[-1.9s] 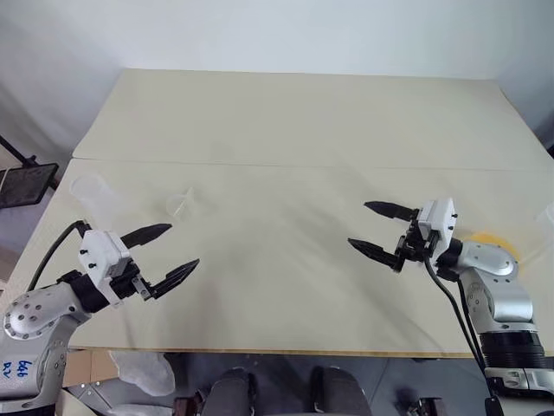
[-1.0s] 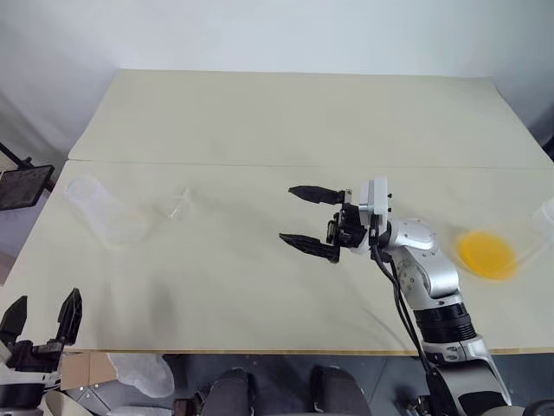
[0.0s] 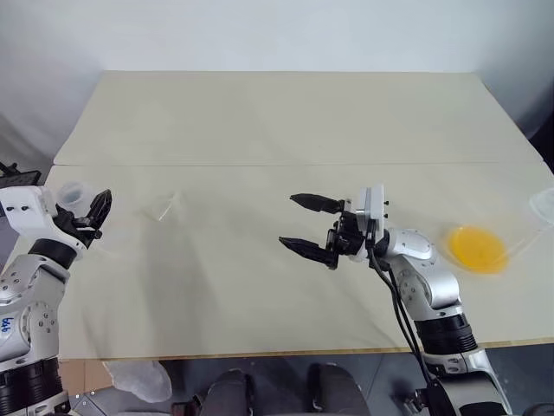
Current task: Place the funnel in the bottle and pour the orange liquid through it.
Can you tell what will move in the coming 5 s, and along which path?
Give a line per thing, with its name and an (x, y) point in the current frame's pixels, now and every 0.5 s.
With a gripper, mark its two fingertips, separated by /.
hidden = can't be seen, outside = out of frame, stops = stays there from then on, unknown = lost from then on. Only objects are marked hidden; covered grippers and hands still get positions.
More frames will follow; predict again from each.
translucent plastic conical flask: (95, 220) (194, 215) (293, 209) (311, 215) stops
small clear funnel: (178, 205) (178, 205) (178, 205) (178, 205) hidden (178, 205) (178, 205) (178, 205) (184, 204) (182, 191) (260, 155)
left gripper: (59, 199)/(109, 189) (179, 189)/(213, 195) (299, 178)/(317, 201) (324, 180)/(338, 217) (272, 167)/(284, 207) (134, 214)/(168, 233) (128, 231)/(166, 246) (171, 209)/(205, 214) (187, 201)/(202, 204) (182, 188)/(187, 188) (255, 157)/(258, 162)
right gripper: (289, 197)/(278, 238) (347, 205)/(327, 241) (405, 212)/(376, 244) (423, 224)/(384, 252) (408, 213)/(373, 242) (354, 206)/(334, 244) (334, 215)/(321, 254) (348, 219)/(333, 257) (351, 223)/(333, 260) (361, 222)/(340, 258) (415, 221)/(381, 246)

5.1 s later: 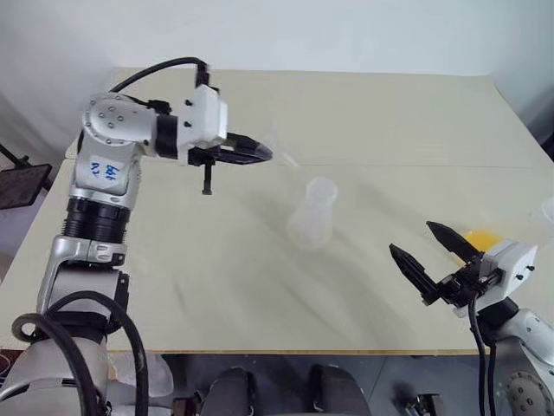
small clear funnel: (275, 148) (299, 163) (313, 173) (326, 184) (329, 183) (325, 183) stops
clear plastic bottle: (510, 234) (510, 234) (510, 234) (510, 234) (510, 234) (510, 234) (510, 234) (505, 228) (481, 196) (436, 160) (414, 146)
left gripper: (270, 151)/(273, 157) (292, 159)/(292, 178) (305, 162)/(302, 196) (319, 164)/(312, 214) (242, 178)/(255, 214) (251, 186)/(263, 223) (260, 192)/(273, 229) (263, 187)/(277, 226) (263, 183)/(278, 222) stops
right gripper: (426, 221)/(390, 244) (428, 222)/(389, 242) (427, 223)/(387, 243) (426, 224)/(385, 244) (508, 238)/(458, 246) (537, 238)/(510, 239) (552, 230)/(535, 227) (549, 202)/(514, 197) (525, 165)/(479, 163) (467, 127)/(415, 132) (411, 140)/(384, 127)

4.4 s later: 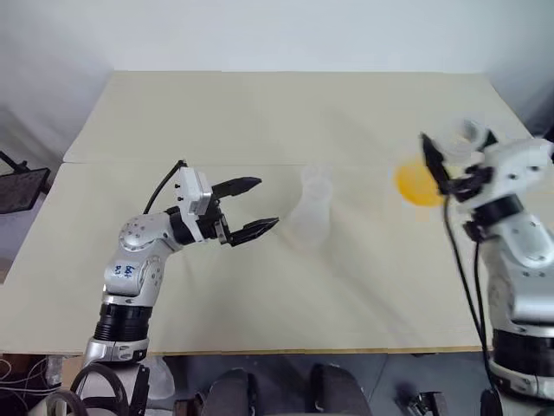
clear plastic bottle: (441, 163) (418, 149) (396, 135) (384, 124) (388, 117) (391, 109) (393, 106) (394, 104) (395, 101) (398, 97) (399, 94)
left gripper: (262, 180)/(280, 218) (263, 182)/(281, 219) (263, 184)/(282, 220) (264, 185)/(284, 220) (266, 184)/(287, 220) (267, 183)/(288, 219) (268, 182)/(289, 217) (268, 181)/(290, 217) stops
right gripper: (478, 125)/(422, 133) (422, 137)/(390, 128) (366, 150)/(358, 123) (333, 157)/(339, 120) (336, 155)/(340, 117) (338, 152)/(340, 114) (338, 150)/(340, 113) (338, 149)/(340, 113) (339, 149)/(339, 112) (342, 146)/(341, 109) (344, 145)/(343, 107)

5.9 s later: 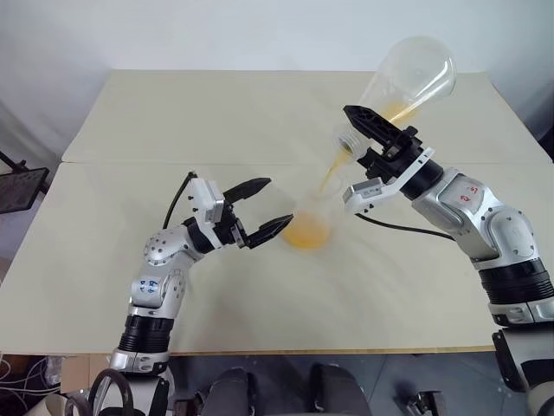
clear plastic bottle: (400, 92) (399, 89) (401, 85) (412, 91) (435, 111) (458, 132) (495, 151) (499, 172) (502, 193) stops
left gripper: (272, 179)/(293, 214) (271, 177)/(294, 213) (273, 176)/(295, 212) (274, 177)/(296, 212) (274, 178)/(296, 214) (274, 180)/(295, 215) (274, 182)/(296, 217) (273, 183)/(296, 219) (273, 185)/(295, 220) (251, 191)/(272, 225) (230, 202)/(250, 237)
right gripper: (345, 144)/(343, 107) (344, 143)/(341, 106) (344, 141)/(341, 105) (371, 133)/(358, 103) (435, 117)/(399, 103) (499, 101)/(439, 102) (545, 114)/(489, 114) (549, 127)/(504, 125) (552, 140)/(518, 137) (509, 119)/(473, 134) (435, 159)/(398, 192)

